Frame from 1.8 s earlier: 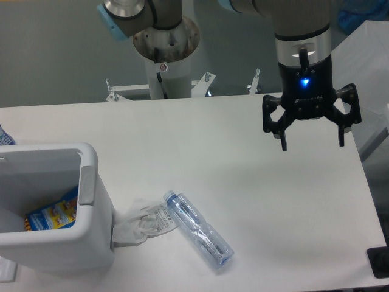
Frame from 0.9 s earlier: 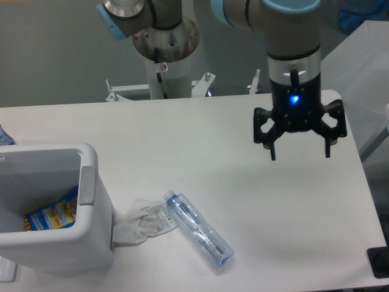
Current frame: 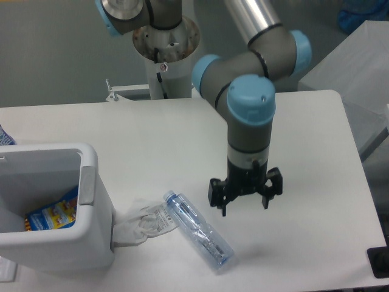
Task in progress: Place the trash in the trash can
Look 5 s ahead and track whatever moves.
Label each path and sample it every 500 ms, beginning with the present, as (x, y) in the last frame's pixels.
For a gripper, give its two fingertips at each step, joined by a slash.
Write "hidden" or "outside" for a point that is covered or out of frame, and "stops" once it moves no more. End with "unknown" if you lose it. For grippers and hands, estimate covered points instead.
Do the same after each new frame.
clear plastic bottle: (199, 230) (199, 230) (199, 230) (199, 230) (199, 230) (199, 230) (200, 229) (203, 228) (204, 228) (214, 231) (229, 243)
gripper: (261, 207)/(224, 214) (248, 219)/(215, 230) (242, 235)/(210, 248) (237, 242)/(208, 259) (238, 244)/(209, 260) (236, 246)/(207, 264) (234, 249)/(209, 265) (232, 251)/(211, 264) (232, 252)/(212, 264) (237, 253)/(215, 265) (274, 275)/(244, 287)

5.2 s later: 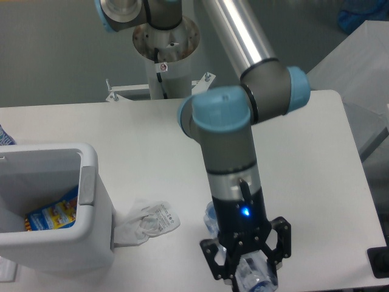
clear plastic bottle: (236, 251) (164, 237) (84, 221) (19, 205) (11, 196) hidden hidden hidden hidden hidden hidden
gripper: (277, 285)/outside (216, 256)/(171, 263) (96, 234)/(45, 235) (23, 234)/outside (16, 226)/outside (20, 227)/outside (48, 220)/outside (199, 197)/(150, 206) (228, 197)/(188, 195) (207, 205)/(177, 192) (178, 213)/(153, 196)

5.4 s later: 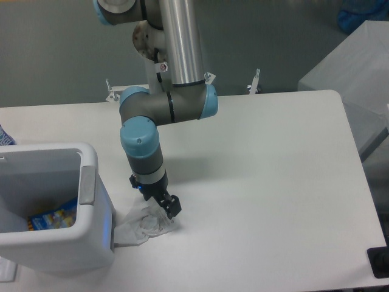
crumpled white plastic wrapper: (145, 224) (151, 231) (167, 241) (199, 253) (214, 253) (174, 226) (83, 213) (42, 199) (30, 195) (33, 199) (39, 210)
gripper: (172, 216)/(149, 199) (163, 214)/(158, 210) (169, 218)/(169, 218) (205, 232)/(205, 232) (213, 237)/(213, 237) (162, 205)/(162, 205) (84, 195)/(84, 195) (47, 180)/(47, 180) (41, 177)/(41, 177) (53, 181)/(23, 163) (100, 178)/(52, 167)

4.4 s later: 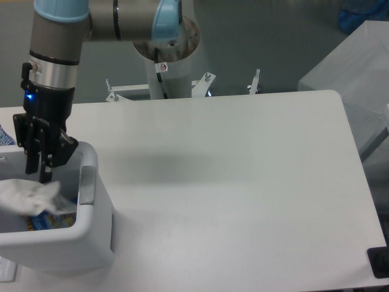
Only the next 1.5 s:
crumpled white plastic wrapper: (32, 197) (38, 208) (44, 218) (44, 218)
gripper: (52, 182)/(25, 166) (68, 179)/(25, 163) (209, 185)/(154, 183) (287, 176)/(233, 179)

